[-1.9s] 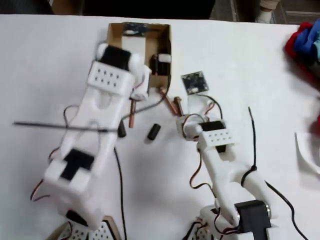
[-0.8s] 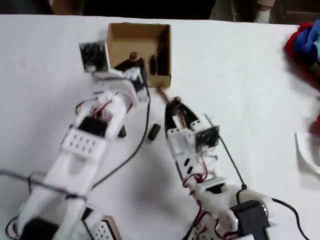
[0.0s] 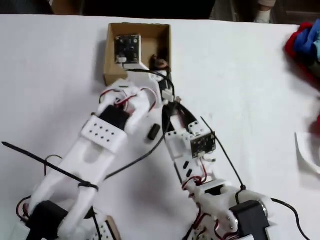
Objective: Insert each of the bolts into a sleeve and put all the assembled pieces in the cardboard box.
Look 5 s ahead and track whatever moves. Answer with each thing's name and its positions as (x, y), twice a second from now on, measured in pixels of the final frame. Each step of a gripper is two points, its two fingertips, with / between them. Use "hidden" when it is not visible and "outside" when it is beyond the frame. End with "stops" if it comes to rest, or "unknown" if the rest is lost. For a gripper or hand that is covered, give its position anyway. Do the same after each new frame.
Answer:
copper bolt: (161, 67) (169, 70) (170, 76) (170, 76) (170, 76) (170, 77) (170, 78) (170, 80) (171, 82) (175, 88) (177, 92)
left gripper: (158, 67)/(165, 67) (166, 68)/(173, 69) (167, 76)/(174, 76) (167, 76)/(174, 76) (167, 76)/(174, 76) (167, 76)/(174, 76) (167, 77)/(174, 77) (167, 79)/(174, 80) (167, 81)/(174, 81) (171, 86)/(178, 88) (173, 90)/(180, 92)

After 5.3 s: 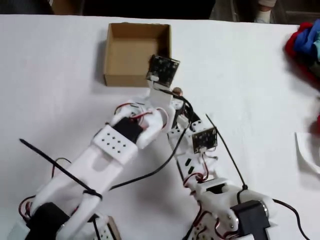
copper bolt: (177, 96) hidden (174, 102) (168, 96) (165, 86) (167, 76) (161, 63) (151, 55) (150, 61) (150, 62) hidden
black sleeve: hidden hidden (174, 104) (168, 98) hidden hidden hidden hidden hidden hidden hidden
left gripper: (174, 94)/(181, 95) (169, 90)/(190, 96) (126, 89)/(149, 94) (94, 98)/(112, 101) (88, 106)/(103, 107) (83, 109)/(96, 109) (80, 111)/(93, 110) stops
right gripper: (171, 104)/(179, 102) (171, 105)/(179, 103) (170, 105)/(178, 103) (164, 100)/(172, 97) (161, 89)/(169, 86) (162, 76)/(170, 75) (157, 63)/(165, 62) (147, 56)/(155, 56) (146, 61)/(154, 60) (145, 63)/(154, 62) (142, 65)/(155, 64)

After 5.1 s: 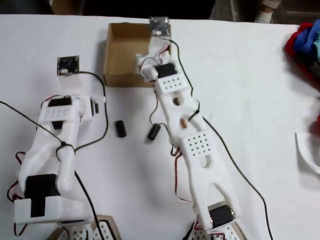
right gripper: (142, 65)/(155, 64) (157, 73)/(171, 72) (169, 90)/(182, 86) (170, 106)/(183, 102) (155, 121)/(168, 117) (149, 130)/(162, 127) (148, 134)/(160, 131) (146, 131)/(157, 129) (143, 129)/(154, 127) (146, 133)/(156, 129) (146, 133)/(155, 129)

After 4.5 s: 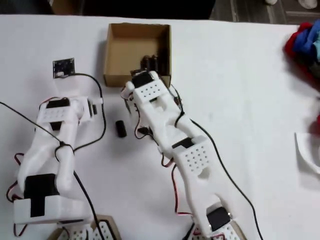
copper bolt: hidden hidden hidden hidden hidden (169, 101) (169, 101) (169, 101) (169, 101) (164, 103) (159, 104)
left gripper: (78, 113)/(90, 111) (78, 113)/(90, 111) (78, 113)/(90, 111) (88, 111)/(100, 111) (105, 109)/(117, 112) (122, 107)/(133, 112) (154, 101)/(165, 106) (159, 99)/(171, 100) (162, 97)/(171, 96) (159, 98)/(167, 98) (157, 98)/(163, 99)
right gripper: (146, 133)/(156, 129) (146, 133)/(155, 129) (150, 133)/(159, 129) (170, 127)/(179, 124) (202, 116)/(210, 115) (233, 105)/(241, 106) (251, 77)/(259, 79) (250, 71)/(258, 73) stops

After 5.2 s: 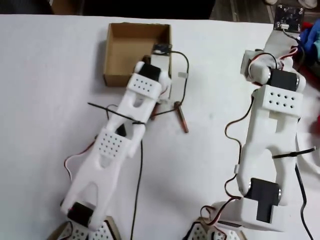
black sleeve: hidden hidden hidden hidden hidden hidden hidden hidden hidden (191, 73) (171, 97)
copper bolt: (157, 105) (155, 106) (154, 107) (154, 108) (153, 108) (153, 86) (147, 80) (137, 78) (130, 66) (126, 58) (130, 61)
left gripper: (155, 98)/(162, 100) (153, 96)/(161, 97) (153, 97)/(160, 98) (153, 97)/(160, 99) (152, 98)/(159, 99) (153, 75)/(160, 76) (148, 66)/(155, 67) (138, 66)/(146, 67) (128, 59)/(137, 60) (123, 55)/(132, 56) (128, 58)/(136, 60)
right gripper: (250, 71)/(258, 72) (250, 71)/(258, 72) (250, 71)/(258, 72) (250, 71)/(258, 72) (250, 71)/(258, 72) (250, 71)/(258, 72) (249, 70)/(257, 72) (234, 68)/(243, 69) (210, 63)/(219, 64) (186, 73)/(196, 73) (167, 98)/(176, 96)

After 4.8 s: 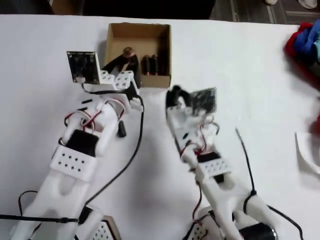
black sleeve: (177, 92) (163, 106) (158, 109) (158, 110) (158, 110) hidden hidden hidden hidden hidden hidden
copper bolt: (127, 59) (134, 64) (144, 71) (143, 65) (155, 73) (154, 77) (154, 82) (154, 88) (154, 95) (157, 97) (163, 98)
left gripper: (125, 56)/(133, 57) (132, 61)/(140, 64) (142, 67)/(150, 70) (139, 64)/(147, 64) (152, 73)/(159, 73) (151, 77)/(159, 77) (151, 81)/(159, 82) (151, 87)/(158, 89) (150, 94)/(157, 94) (152, 95)/(162, 96) (157, 94)/(170, 95)
right gripper: (172, 92)/(181, 91) (159, 106)/(168, 104) (154, 109)/(162, 106) (154, 110)/(162, 106) (154, 110)/(162, 106) (154, 110)/(162, 106) (154, 110)/(162, 107) (154, 110)/(162, 107) (154, 110)/(162, 106) (156, 108)/(165, 105) (160, 105)/(169, 102)

